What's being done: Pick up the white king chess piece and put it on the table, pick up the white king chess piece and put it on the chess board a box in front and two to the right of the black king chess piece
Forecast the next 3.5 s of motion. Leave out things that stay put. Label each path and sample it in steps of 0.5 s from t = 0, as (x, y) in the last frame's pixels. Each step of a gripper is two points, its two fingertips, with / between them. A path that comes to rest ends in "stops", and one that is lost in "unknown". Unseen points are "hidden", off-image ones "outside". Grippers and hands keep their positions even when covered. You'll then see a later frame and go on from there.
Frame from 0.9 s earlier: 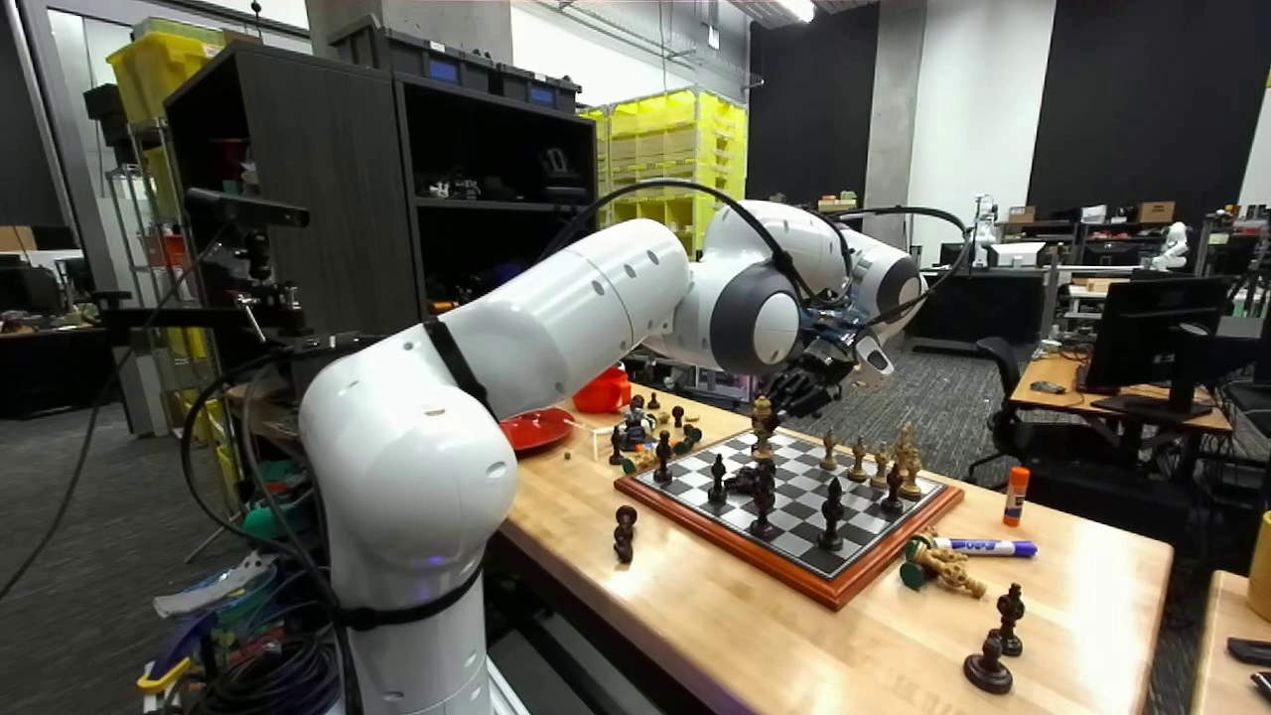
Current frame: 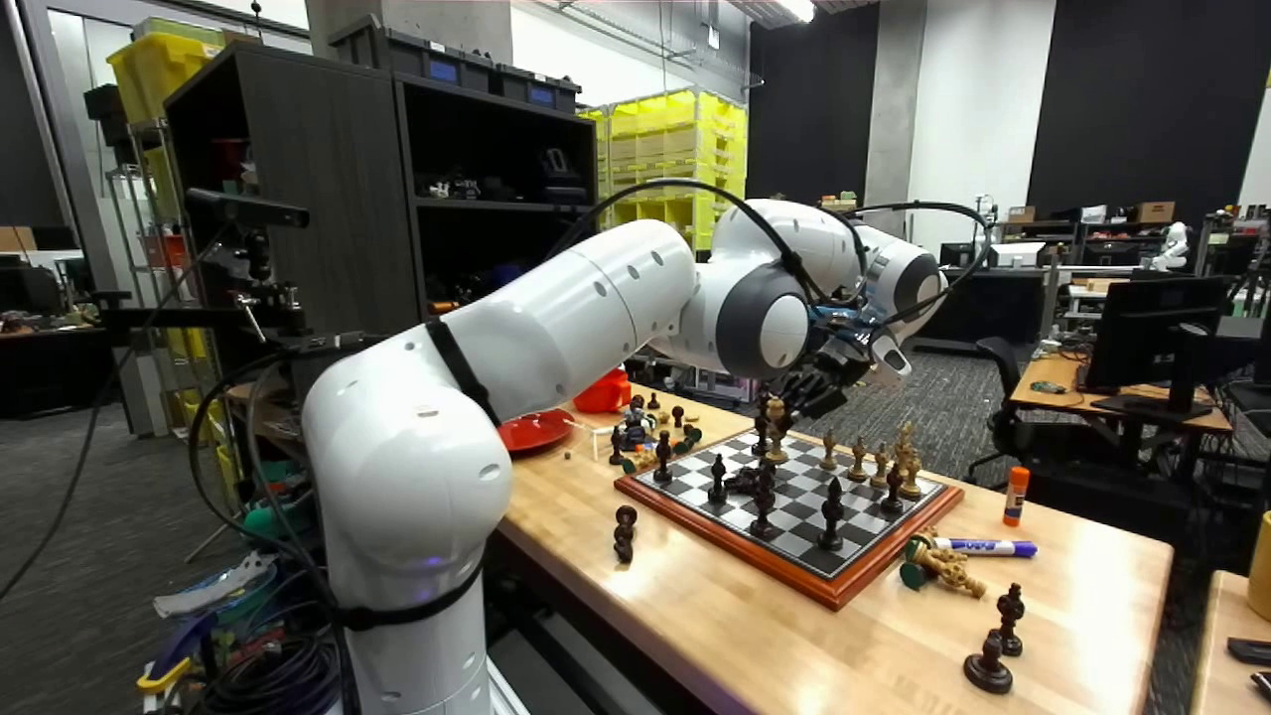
gripper: (775, 427)/(765, 422) (783, 434)/(773, 428) (780, 435)/(770, 430) (780, 435)/(766, 427) (791, 433)/(764, 418) (796, 423)/(767, 408) (819, 388)/(787, 376) (847, 331)/(806, 328)

